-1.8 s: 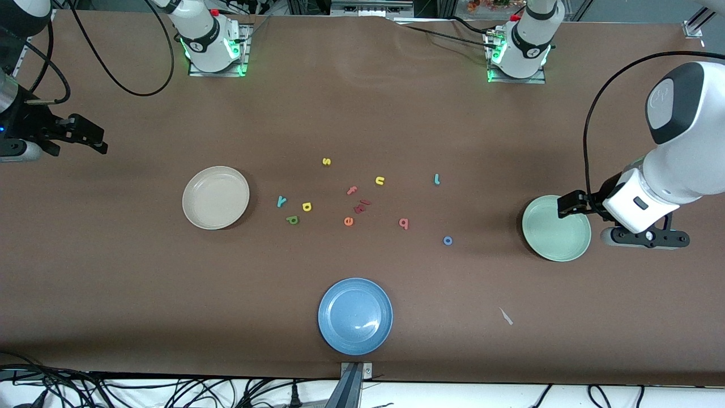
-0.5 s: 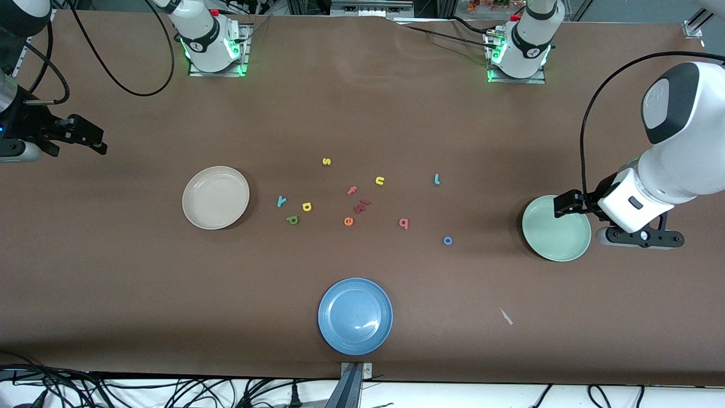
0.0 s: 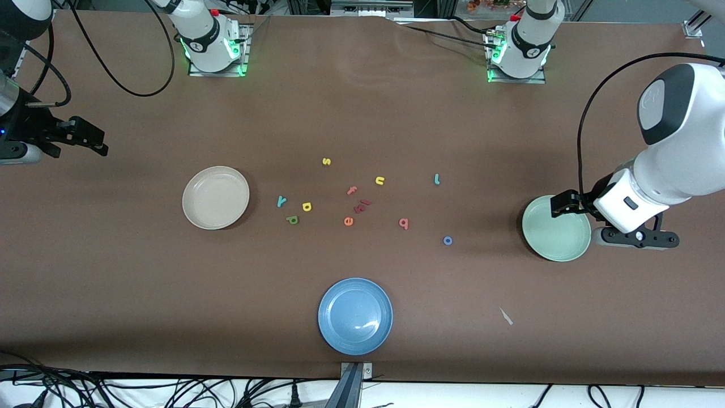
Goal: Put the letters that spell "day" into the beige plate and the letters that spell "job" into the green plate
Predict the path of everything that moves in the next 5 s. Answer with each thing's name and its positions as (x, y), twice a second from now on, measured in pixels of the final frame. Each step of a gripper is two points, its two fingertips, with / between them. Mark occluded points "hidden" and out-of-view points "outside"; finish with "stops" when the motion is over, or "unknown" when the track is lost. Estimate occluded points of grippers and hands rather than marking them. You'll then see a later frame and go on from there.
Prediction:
robot's left gripper: (554, 213)/(595, 216) (528, 211)/(567, 214) (516, 211)/(554, 213) (544, 215)/(584, 219) (558, 210)/(599, 215) (562, 209)/(603, 216) (562, 209)/(604, 216) (563, 208)/(604, 215) (563, 208)/(604, 215) (537, 203)/(577, 209) (476, 194)/(513, 197)

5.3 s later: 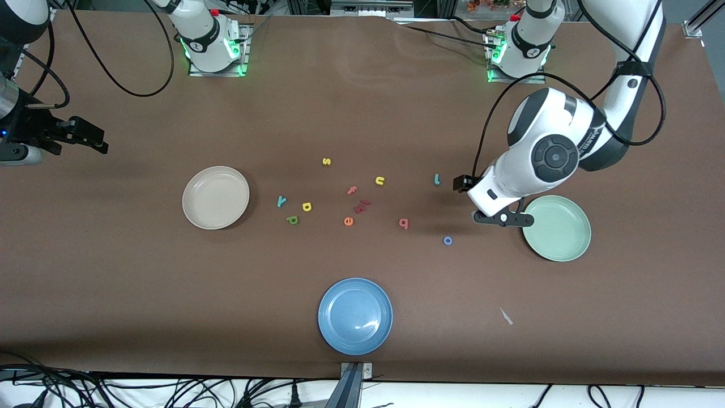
teal letter y: (281, 202) (281, 202) (281, 202) (281, 202) (281, 202) (281, 202) (281, 202) (278, 202) (245, 202) hidden hidden
robot's left gripper: (461, 189)/(496, 192) (436, 178)/(467, 180) (425, 175)/(451, 175) (426, 177)/(444, 176) (432, 179)/(435, 179) (461, 190)/(464, 190) (540, 200)/(542, 200) (551, 217)/(554, 217) (548, 224)/(561, 225) (500, 233)/(532, 230) (455, 235)/(483, 229)
robot's right gripper: (64, 151)/(105, 150) (63, 151)/(105, 150) (94, 156)/(133, 156) (190, 178)/(224, 188) (260, 185)/(283, 198) (271, 191)/(286, 202) (276, 194)/(290, 204) (280, 198)/(286, 202) (240, 194)/(247, 198) (216, 187)/(224, 191) (213, 185)/(235, 196)

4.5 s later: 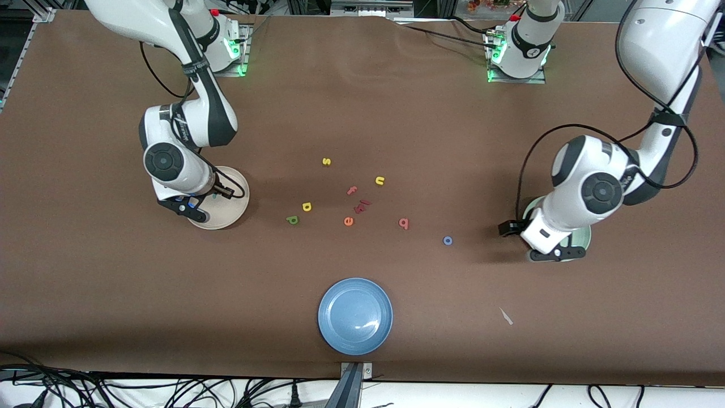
robot's left gripper: (504, 233)/(536, 230) (457, 235)/(485, 228) (446, 241)/(471, 233) (439, 239)/(464, 231) (440, 241)/(461, 234) (442, 243)/(455, 239) (453, 247)/(461, 245) (528, 230)/(536, 229) (535, 224)/(544, 224) (513, 228)/(542, 225) (454, 220)/(486, 213)
robot's right gripper: (216, 187)/(223, 191) (213, 185)/(234, 195) (240, 192)/(269, 201) (261, 203)/(286, 220) (285, 201)/(304, 220) (277, 206)/(293, 225) (280, 210)/(295, 228) (288, 219)/(293, 225) (289, 221)/(292, 225) (291, 207)/(305, 225) (294, 210)/(304, 221)

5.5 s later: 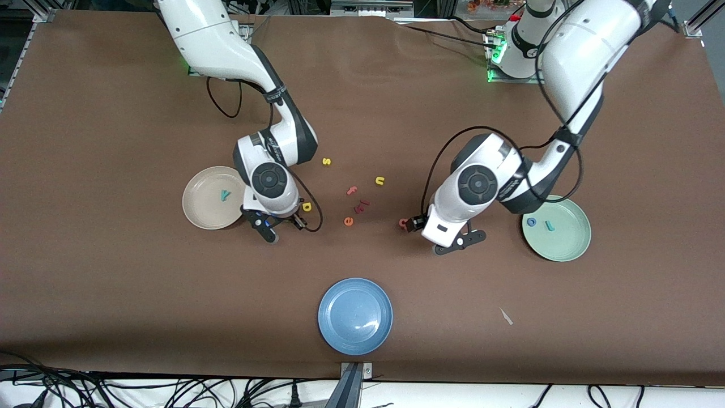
red letter b: (403, 223) hidden hidden hidden hidden hidden hidden hidden hidden hidden (542, 211)
robot's left gripper: (415, 227)/(444, 217) (401, 226)/(426, 217) (397, 229)/(420, 220) (396, 226)/(413, 219) (400, 226)/(408, 223) (448, 228)/(457, 225) (521, 211)/(531, 210) (532, 209)/(545, 208) (529, 212)/(561, 213) (524, 221)/(561, 222) (542, 226)/(583, 225)
robot's right gripper: (289, 213)/(295, 220) (242, 205)/(250, 211) (231, 195)/(239, 201) (212, 194)/(237, 211) (194, 205)/(223, 220) (257, 201)/(282, 218) (282, 202)/(300, 224) (288, 202)/(304, 225) (294, 204)/(309, 226) (304, 203)/(317, 222) (308, 210)/(314, 219)

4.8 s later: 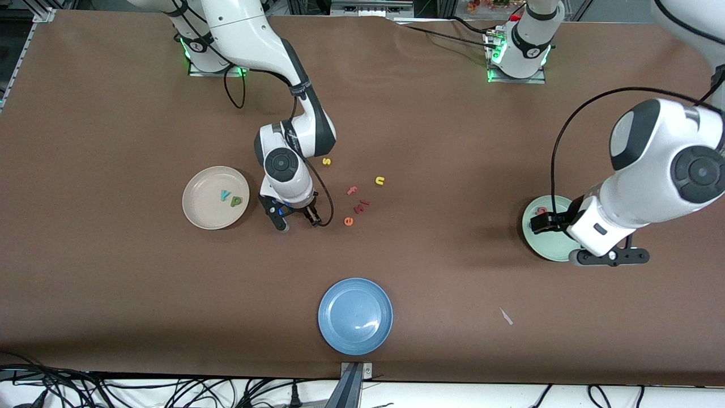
robot's left gripper: (536, 229)/(576, 228) (556, 221)/(601, 218) (575, 218)/(621, 212) (563, 216)/(608, 212) (561, 216)/(606, 212) (561, 217)/(605, 213) (564, 215)/(608, 211) (550, 203)/(593, 208) (556, 198)/(598, 204) (585, 197)/(628, 202) (589, 186)/(632, 191)
robot's right gripper: (306, 205)/(316, 221) (303, 214)/(307, 220) (251, 206)/(258, 212) (211, 187)/(219, 191) (192, 185)/(214, 194) (166, 193)/(200, 202) (123, 179)/(164, 188) (131, 175)/(170, 180) (106, 175)/(148, 174) (63, 161)/(107, 160) (64, 144)/(109, 141)

